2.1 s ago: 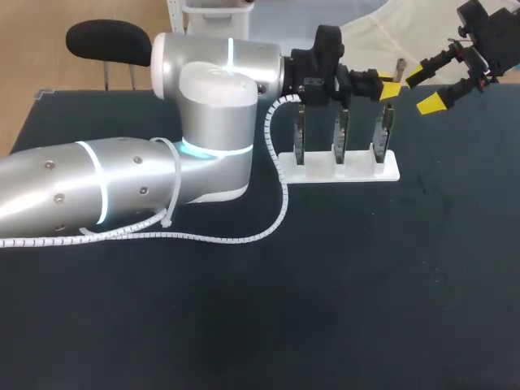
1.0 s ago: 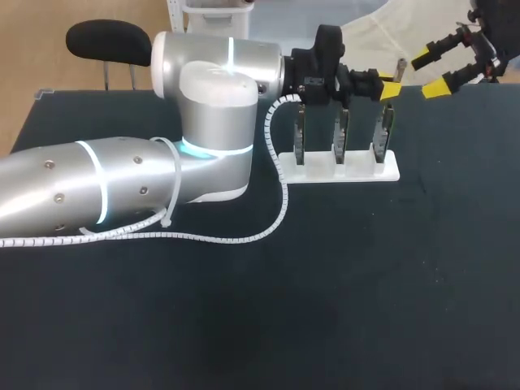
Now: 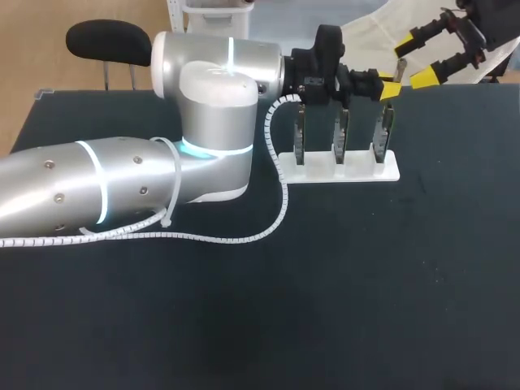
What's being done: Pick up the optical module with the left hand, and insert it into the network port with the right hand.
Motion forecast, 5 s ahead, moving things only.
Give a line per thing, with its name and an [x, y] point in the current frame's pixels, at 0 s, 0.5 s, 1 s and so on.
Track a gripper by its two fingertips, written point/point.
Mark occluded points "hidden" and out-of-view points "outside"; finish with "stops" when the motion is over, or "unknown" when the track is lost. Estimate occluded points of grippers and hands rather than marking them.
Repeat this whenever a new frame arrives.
robot's left gripper: [396, 84]/[398, 88] [396, 84]/[398, 88] [396, 84]/[398, 88] [395, 83]/[398, 90] [391, 74]/[403, 99] [386, 65]/[400, 93] [376, 59]/[390, 90] [368, 66]/[381, 94] [368, 71]/[380, 98] [369, 75]/[380, 101] [371, 74]/[381, 101]
robot's right gripper: [410, 82]/[395, 54] [406, 82]/[391, 55] [401, 70]/[398, 63] stops

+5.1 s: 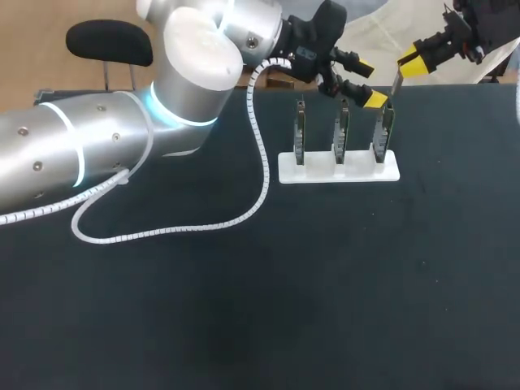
small silver optical module: [398, 80] [398, 85] [395, 88] [393, 91] stops
robot's right gripper: [400, 71]/[398, 66] [401, 76]/[399, 71] [398, 80]/[396, 75] [395, 81]/[393, 77] stops

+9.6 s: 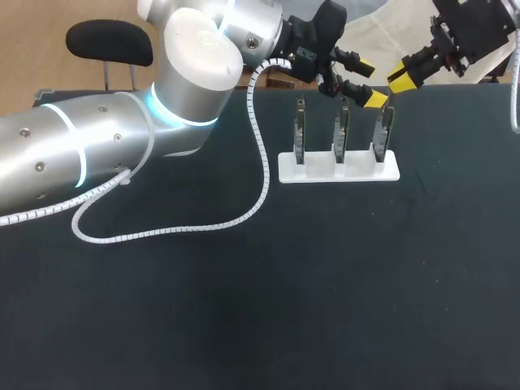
small silver optical module: [389, 98] [388, 102] [388, 105] [388, 105] [388, 105] [388, 105] [388, 105] [388, 106] [386, 111] [385, 115] [385, 115]
robot's right gripper: [391, 87]/[389, 83] [393, 92]/[388, 79] [406, 91]/[397, 65] [424, 88]/[415, 66] [417, 75]/[415, 72] [397, 76]/[397, 76] [393, 79]/[393, 79] [390, 85]/[390, 85] [388, 90]/[388, 90] [389, 96]/[389, 96] [389, 91]/[389, 91]

